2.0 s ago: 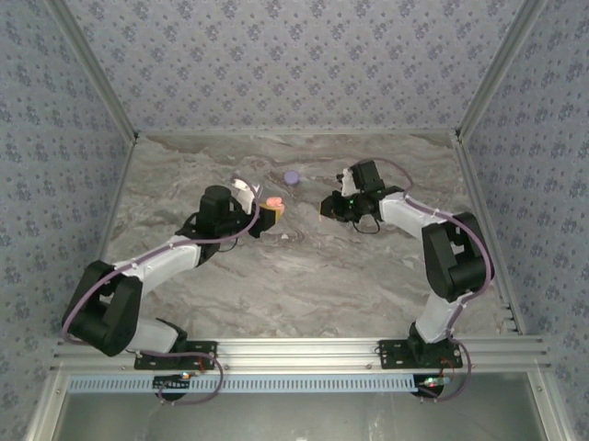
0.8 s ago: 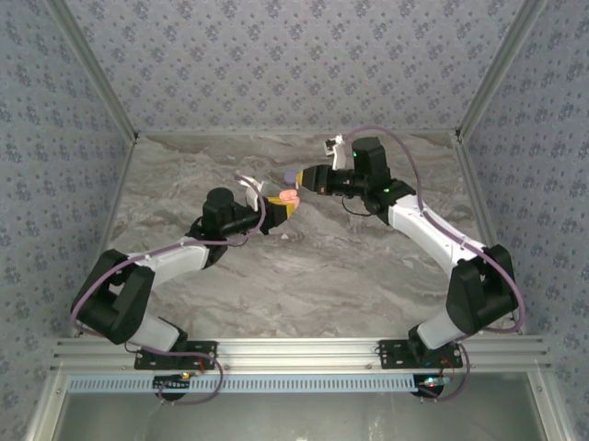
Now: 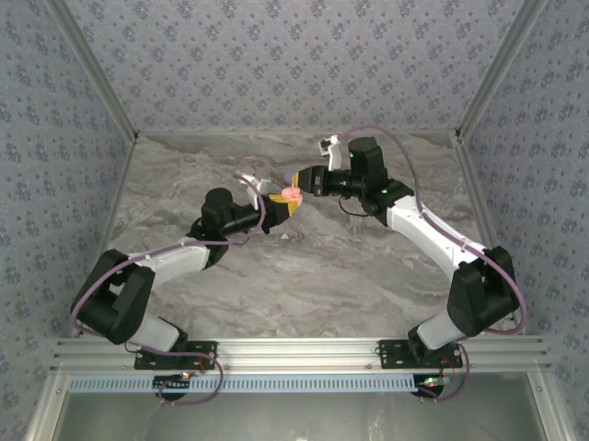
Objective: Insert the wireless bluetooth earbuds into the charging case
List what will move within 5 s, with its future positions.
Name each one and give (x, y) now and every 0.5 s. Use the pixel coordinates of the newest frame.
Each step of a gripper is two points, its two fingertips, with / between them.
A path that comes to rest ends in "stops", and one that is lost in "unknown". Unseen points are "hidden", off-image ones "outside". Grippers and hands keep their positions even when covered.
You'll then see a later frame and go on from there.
pink round charging case: (292, 197) (291, 196) (290, 194) (289, 194) (288, 195) (288, 195) (283, 196) (274, 197) (263, 197) stops
pink earbud: (294, 190) (293, 191) (292, 192) (291, 192) (291, 193) (290, 193) (286, 195) (277, 196) (266, 196) stops
robot's left gripper: (292, 201)/(295, 203) (292, 200)/(294, 202) (291, 199)/(293, 201) (290, 198)/(292, 200) (290, 199)/(292, 200) (290, 201)/(292, 203) (286, 202)/(288, 205) (272, 201)/(275, 203) (262, 203)/(265, 206) stops
robot's right gripper: (293, 179)/(296, 179) (292, 181)/(295, 181) (292, 182)/(294, 182) (292, 184)/(294, 184) (292, 188)/(295, 188) (289, 192)/(297, 191) (300, 183)/(312, 182) (304, 196)/(318, 196) (279, 207)/(291, 207) (267, 216)/(277, 215) (264, 221)/(273, 220)

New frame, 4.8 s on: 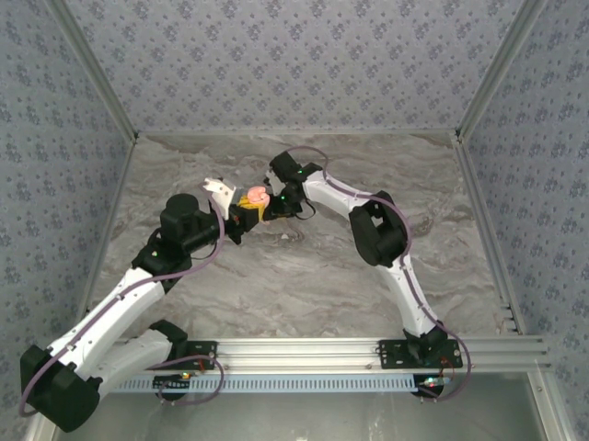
pink earbud: (266, 221) hidden hidden hidden hidden (296, 238) (294, 237) (291, 235) (288, 232) (286, 230) (285, 228)
robot's right gripper: (266, 219)/(275, 218) (263, 223)/(271, 221) (267, 222)/(271, 222) (292, 235)/(296, 234) (297, 236)/(306, 233) (300, 237)/(304, 236) (301, 239)/(304, 238) (296, 233)/(299, 232) (292, 228)/(295, 227) (289, 226)/(293, 225) (284, 220)/(294, 219)

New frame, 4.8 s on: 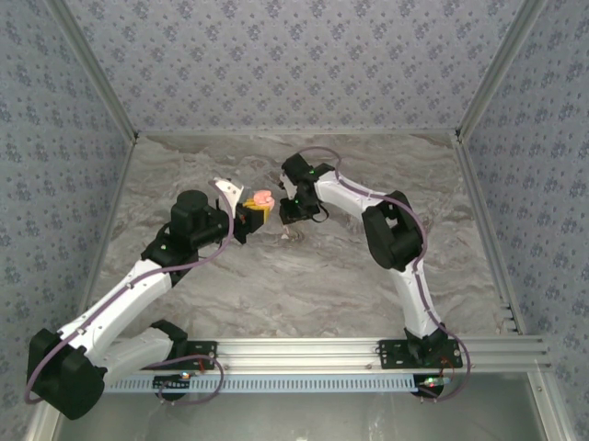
pink round charging case: (263, 200) (263, 200) (263, 200) (263, 200) (263, 200) (264, 201) (265, 202) (268, 205) (273, 210) (278, 212) (283, 210)
pink earbud: (267, 199) (267, 199) (267, 199) (267, 199) (267, 199) (267, 200) (268, 201) (271, 204) (276, 209) (282, 211) (287, 209)
pink earbud: (285, 228) (286, 228) (286, 229) (286, 229) (287, 229) (292, 229) (297, 229) (306, 226) (311, 212) (311, 203) (303, 202)
robot's left gripper: (263, 206)/(267, 208) (263, 206)/(267, 209) (263, 206)/(267, 209) (263, 206)/(267, 209) (263, 206)/(267, 209) (263, 206)/(267, 209) (263, 206)/(267, 209) (267, 210)/(270, 212) (272, 215)/(275, 217) (280, 219)/(283, 220) (286, 217)/(289, 219)
robot's right gripper: (286, 221)/(294, 220) (280, 218)/(291, 217) (280, 224)/(289, 222) (280, 226)/(289, 224) (281, 226)/(289, 224) (282, 227)/(289, 225) (286, 226)/(290, 224) (303, 220)/(307, 220) (309, 206)/(313, 207) (312, 189)/(315, 189) (302, 182)/(305, 182)

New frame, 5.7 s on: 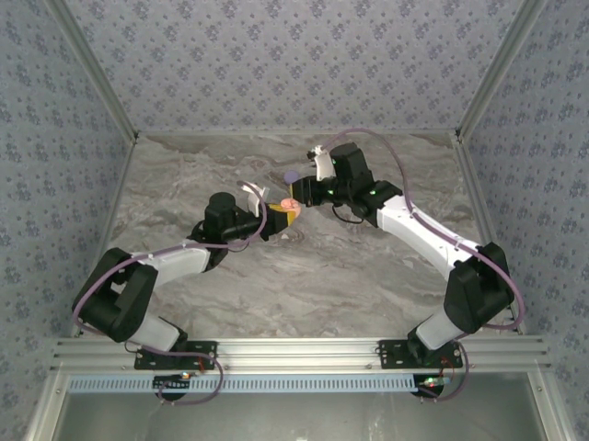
robot's right gripper: (291, 190)/(294, 189) (288, 191)/(292, 190) (286, 189)/(290, 188) (286, 190)/(289, 189) (285, 192)/(289, 191) (284, 194)/(287, 192) (284, 195)/(288, 193) (284, 195)/(288, 194) (282, 196)/(286, 195) (281, 199)/(287, 196) (278, 200)/(289, 195)

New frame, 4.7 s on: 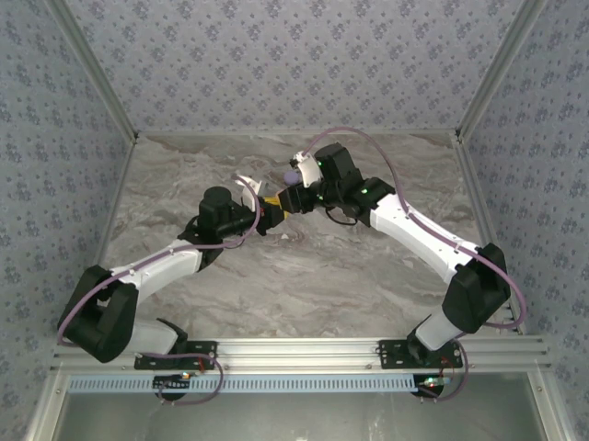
pink round charging case: (284, 200) (284, 199) (284, 196) (283, 191) (283, 190) (283, 191) (284, 194) (289, 198) (297, 204) stops
pink earbud: hidden hidden (288, 195) (288, 190) (287, 189) (287, 190) hidden (295, 199) (302, 204) (307, 208) hidden
pink earbud: hidden hidden (283, 197) (282, 193) (282, 192) (281, 193) (282, 196) (287, 200) (295, 206) (300, 209) hidden
robot's left gripper: (286, 204)/(288, 206) (286, 204)/(288, 206) (285, 201)/(287, 204) (284, 196)/(286, 200) (284, 196)/(286, 199) (284, 196)/(287, 200) (285, 199)/(288, 202) (288, 203)/(290, 206) (300, 211)/(301, 216) (301, 211)/(303, 215) (299, 206)/(302, 210)
robot's right gripper: (279, 200)/(288, 196) (278, 200)/(290, 195) (290, 189)/(301, 185) (298, 193)/(302, 191) (292, 198)/(296, 197) (286, 198)/(289, 196) (282, 200)/(287, 198) (304, 184)/(309, 183) (307, 187)/(311, 186) (303, 196)/(307, 195) (312, 193)/(318, 192)

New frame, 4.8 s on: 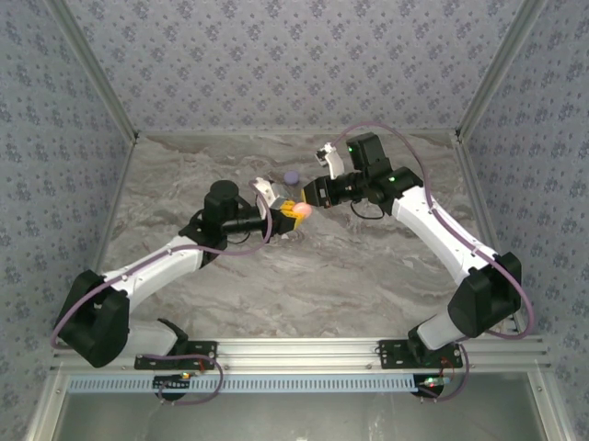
pink round charging case: (302, 210) (297, 201) (293, 195) (292, 203) (292, 207) stops
robot's left gripper: (300, 211)/(302, 215) (293, 198)/(296, 200) (292, 199)/(295, 198) (292, 206)/(295, 205) (289, 211)/(296, 209) (278, 211)/(292, 208) (249, 197)/(266, 197) (205, 202)/(226, 202) (164, 215)/(195, 212) (165, 218)/(198, 215) (171, 212)/(202, 210)
robot's right gripper: (302, 196)/(306, 195) (334, 190)/(341, 190) (340, 194)/(348, 194) (342, 195)/(350, 195) (343, 195)/(351, 195) (348, 195)/(356, 196) (368, 201)/(380, 201) (407, 209)/(422, 211) (425, 224)/(444, 230) (413, 218)/(434, 222) (405, 211)/(426, 214)

